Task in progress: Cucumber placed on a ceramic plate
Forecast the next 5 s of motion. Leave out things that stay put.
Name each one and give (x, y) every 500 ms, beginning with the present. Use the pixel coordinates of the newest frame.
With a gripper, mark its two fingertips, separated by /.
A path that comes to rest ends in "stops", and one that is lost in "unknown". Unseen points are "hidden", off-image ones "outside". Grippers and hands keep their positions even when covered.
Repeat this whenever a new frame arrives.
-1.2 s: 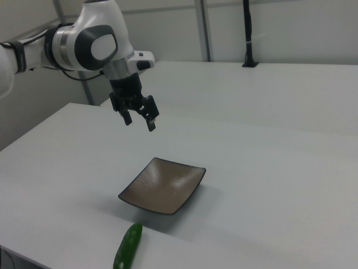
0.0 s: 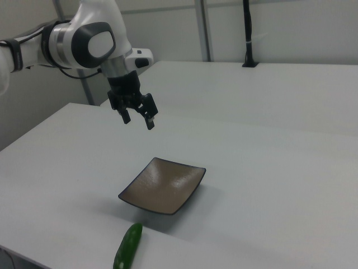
green cucumber: (128, 248) (128, 248) (128, 248) (128, 248) (127, 249) (125, 250) (129, 237) (140, 211) (151, 184) (155, 185) (158, 186)
gripper: (150, 129)/(128, 124) (138, 158)/(111, 154) (133, 199)/(106, 194) (142, 230)/(115, 226) (144, 247)/(117, 242) (137, 253)/(124, 250) (131, 247)/(118, 245) (141, 192)/(129, 190) (163, 179)/(153, 175) (168, 183)/(149, 175) (173, 151)/(153, 144)

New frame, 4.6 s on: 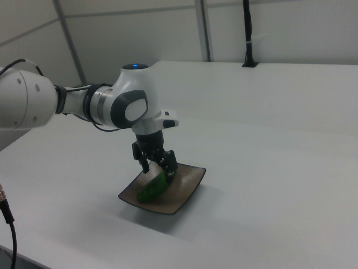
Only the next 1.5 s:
gripper: (169, 181)/(148, 173) (170, 140)/(149, 133) (143, 125)/(122, 120) (140, 127)/(118, 122)

